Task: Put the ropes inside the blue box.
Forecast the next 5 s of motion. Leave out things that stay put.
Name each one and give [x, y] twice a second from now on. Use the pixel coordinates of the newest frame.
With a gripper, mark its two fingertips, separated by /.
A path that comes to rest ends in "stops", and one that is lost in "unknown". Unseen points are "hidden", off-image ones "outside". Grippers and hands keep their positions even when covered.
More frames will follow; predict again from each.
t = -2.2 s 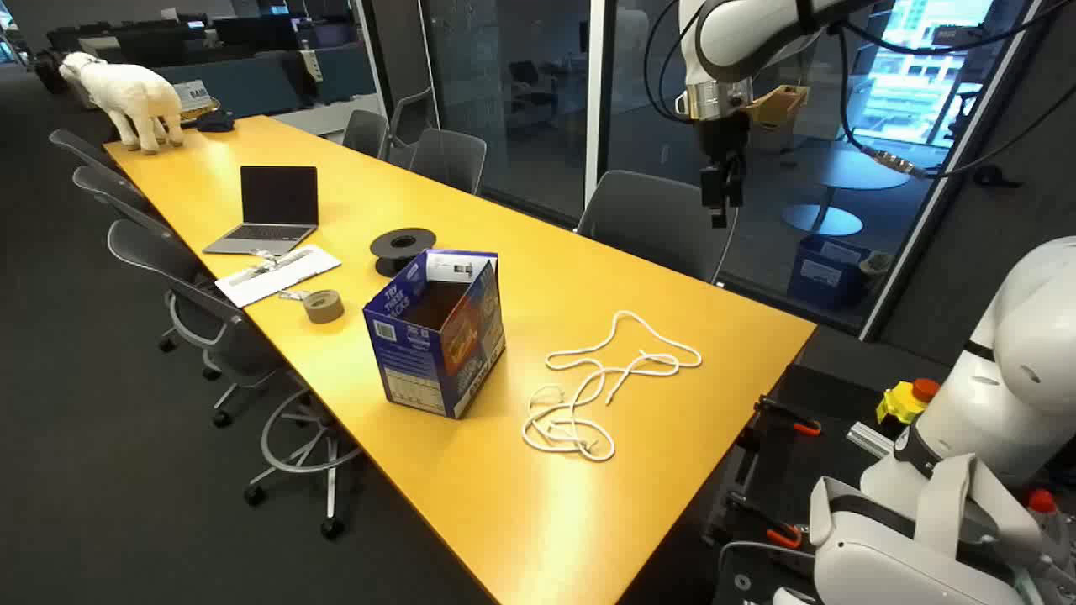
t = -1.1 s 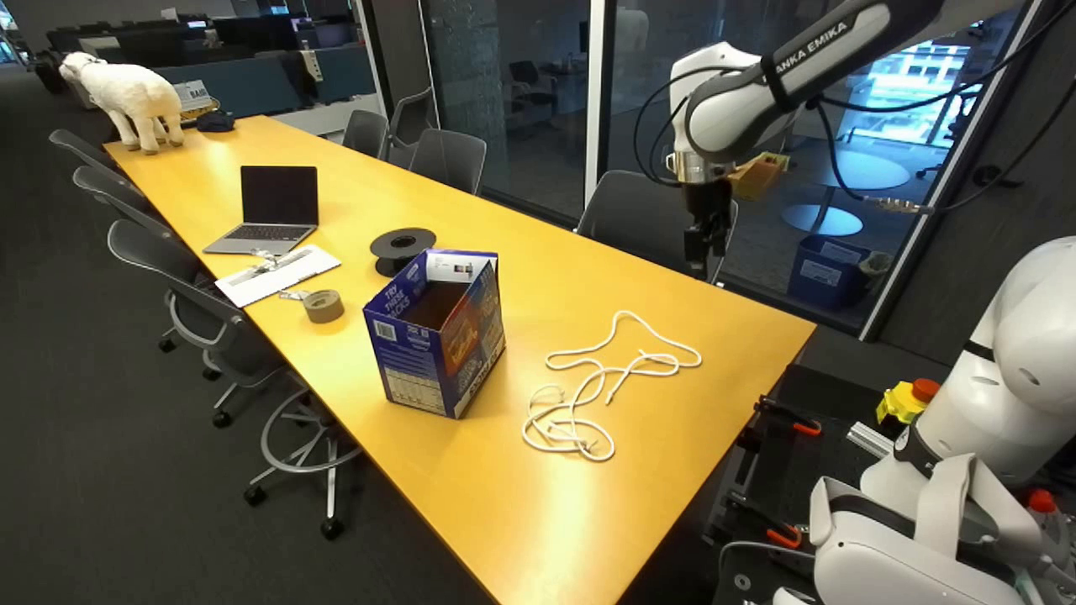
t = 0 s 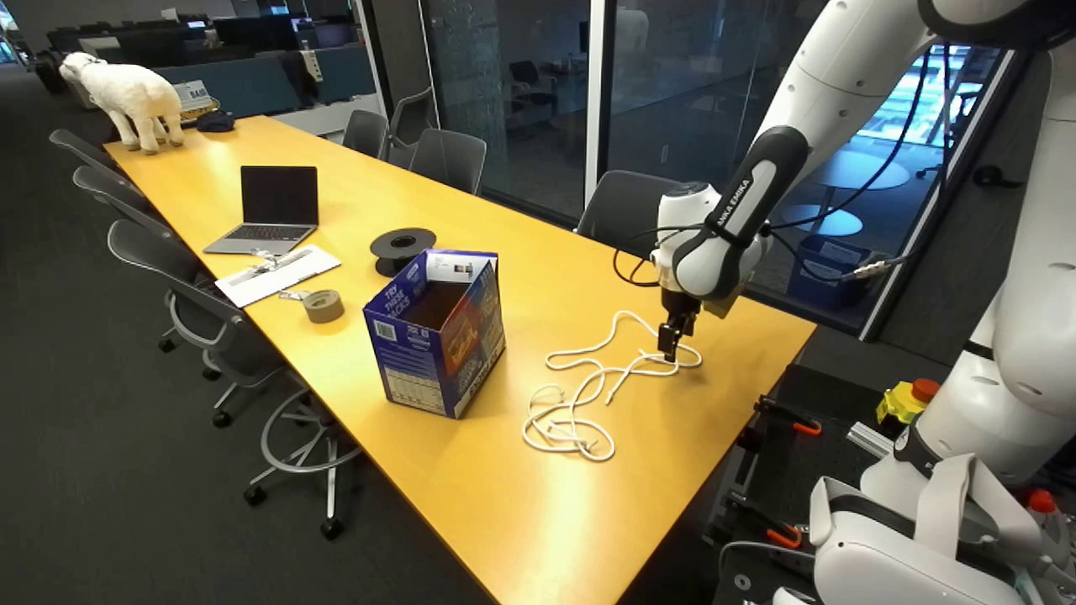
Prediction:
gripper: [687, 335]/[672, 359] [681, 339]/[664, 364] [676, 340]/[660, 364] [679, 332]/[663, 356] [677, 338]/[662, 361] [678, 339]/[663, 361] [679, 338]/[663, 358] [678, 338]/[663, 358] [673, 342]/[663, 355] [667, 348]/[666, 350] [660, 346]/[658, 348]

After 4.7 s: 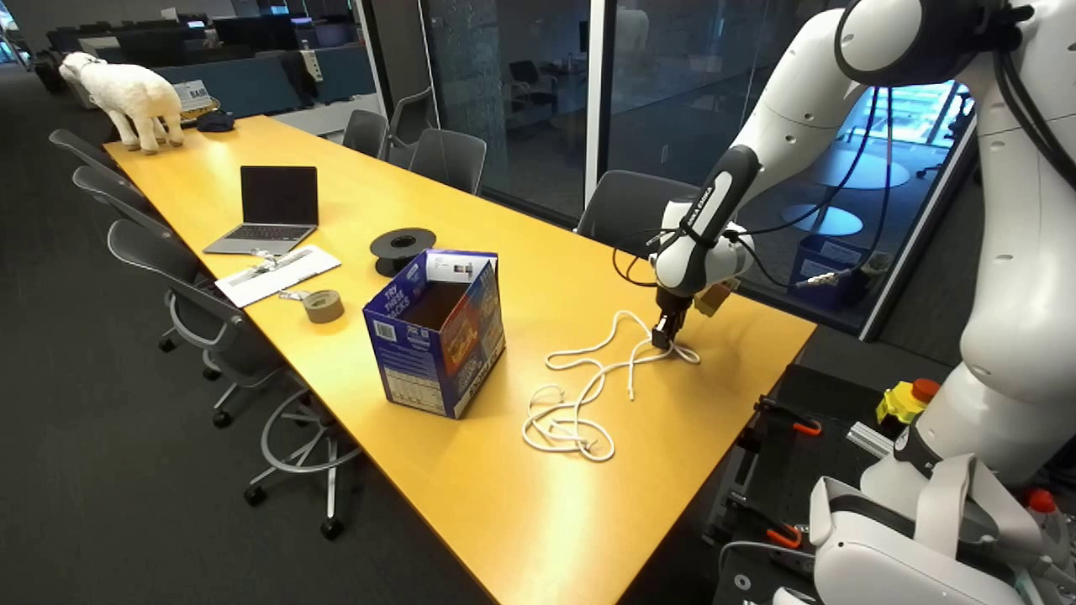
white rope: [609, 356] [601, 354] [580, 353] [550, 348] [523, 332] [497, 307] [467, 282] [467, 281] [479, 316] [483, 326] [486, 334]
white rope: [595, 405] [591, 401] [582, 395] [561, 388] [540, 372] [516, 349] [489, 329] [488, 329] [496, 355] [498, 363] [499, 370]
gripper: [667, 348]/[666, 350] [647, 339]/[646, 341] [612, 314]/[611, 316] [546, 300]/[544, 302] [494, 243]/[491, 244] [461, 195]/[456, 195] [420, 160]/[414, 159] [406, 160]/[400, 159] [419, 242]/[414, 242] [428, 277]/[423, 277] [445, 277]/[417, 277]

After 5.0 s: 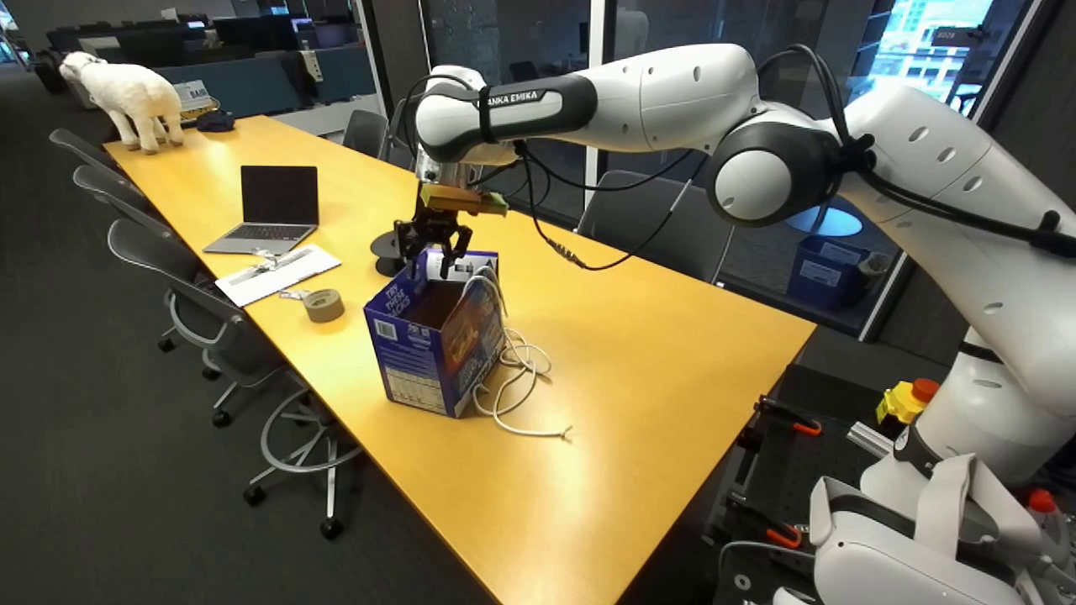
gripper: [445, 277]/[417, 277] [465, 252]/[422, 254] [501, 221]/[465, 226] [536, 247]/[511, 256] [539, 314]/[517, 331] [547, 329]/[528, 352] [558, 337]/[535, 360] [556, 352]/[527, 372] [549, 354]/[517, 373] stops

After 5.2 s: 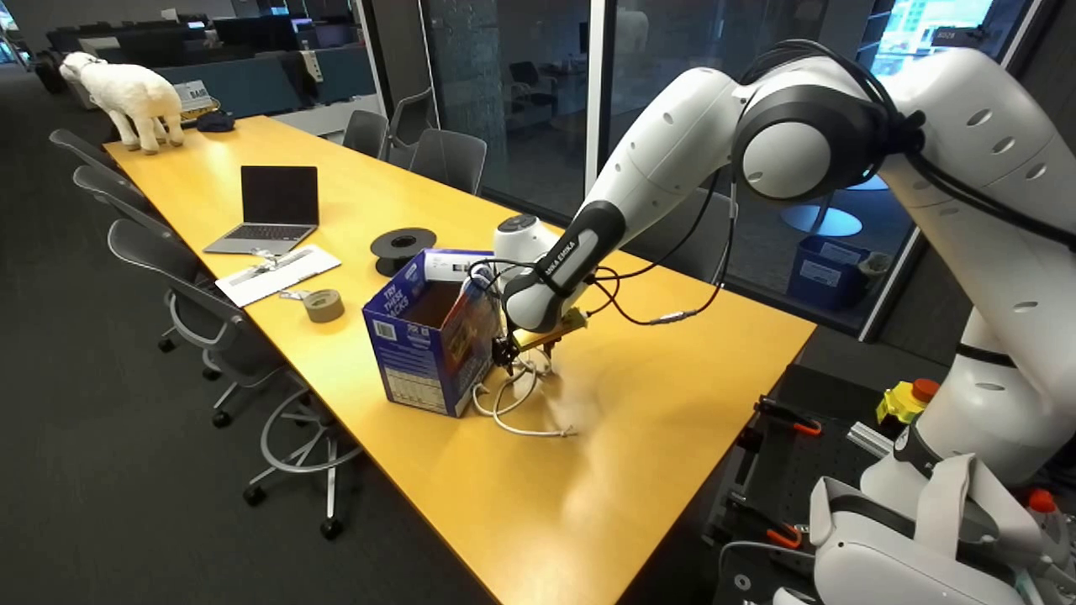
white rope: [486, 334] [486, 334] [486, 334] [485, 336] [483, 337] [482, 336] [482, 328] [480, 304] [465, 271] [451, 243] [442, 235]
white rope: [499, 370] [499, 370] [499, 370] [499, 370] [498, 372] [498, 373] [499, 363] [495, 324] [462, 273] [430, 234] [412, 226]
gripper: [547, 357]/[513, 372] [548, 356]/[514, 371] [549, 357]/[514, 372] [545, 361]/[517, 373] [530, 365]/[521, 369] [531, 373]/[528, 374] [526, 344]/[524, 345] [493, 277]/[490, 276] [440, 199]/[437, 197] [411, 138]/[408, 136] [395, 146]/[392, 143]

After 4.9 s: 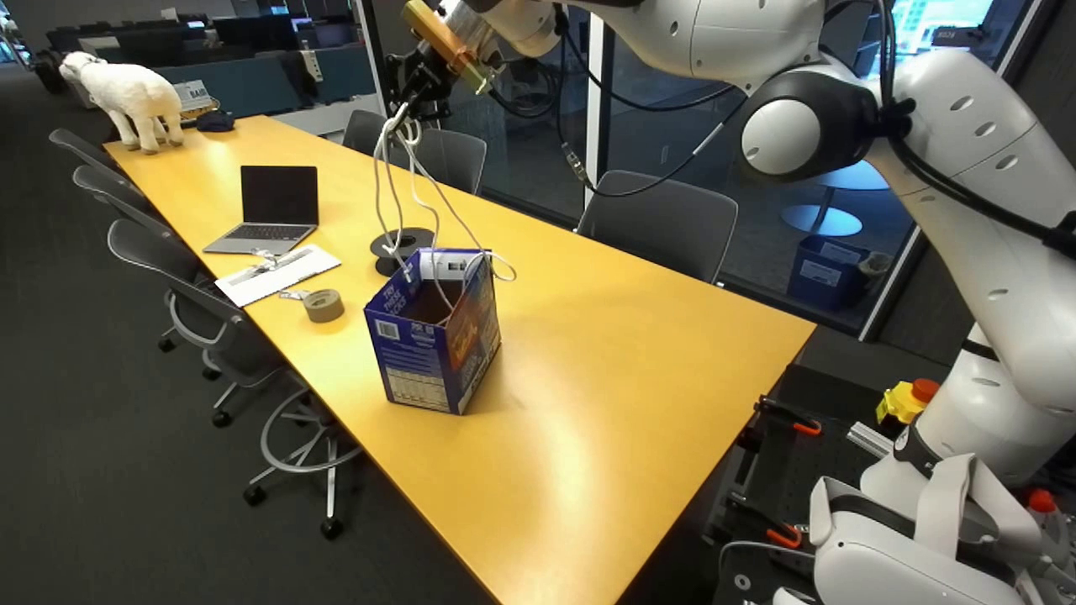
white rope: [441, 227] [444, 256] [447, 262] [448, 253] [448, 245] [449, 244] [451, 250] [453, 264] [454, 281] [454, 299] [454, 319]
white rope: [410, 215] [418, 254] [421, 262] [423, 247] [423, 236] [425, 235] [428, 244] [429, 264] [430, 286] [432, 308] hidden
gripper: [396, 130]/[393, 128] [407, 195]/[404, 194] [419, 214]/[416, 213] [419, 174]/[416, 173] [418, 163]/[415, 161] [413, 163]/[409, 161] [418, 169]/[414, 168] [419, 207]/[415, 206] [422, 243]/[419, 241] [430, 280]/[425, 279] [451, 280]/[422, 278]

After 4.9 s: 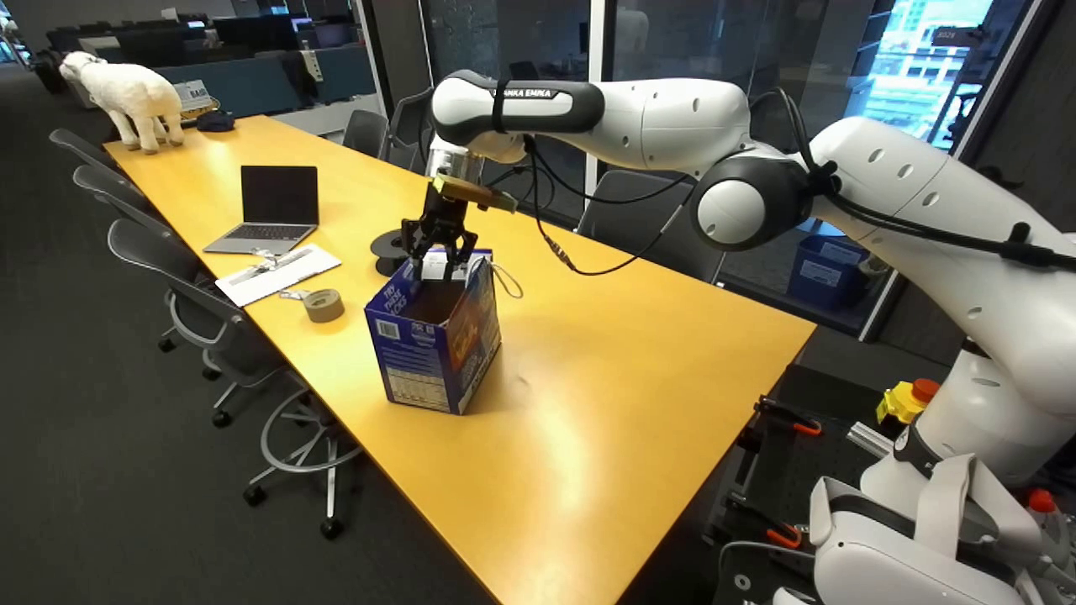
gripper: [448, 283]/[421, 280] [467, 243]/[427, 243] [485, 221]/[452, 228] [508, 237]/[483, 248] [532, 256]/[511, 268] [541, 276]/[521, 286] [539, 286]/[515, 290] [531, 280]/[506, 277] [518, 283]/[493, 275] [513, 286]/[488, 274] [506, 278]/[482, 262]

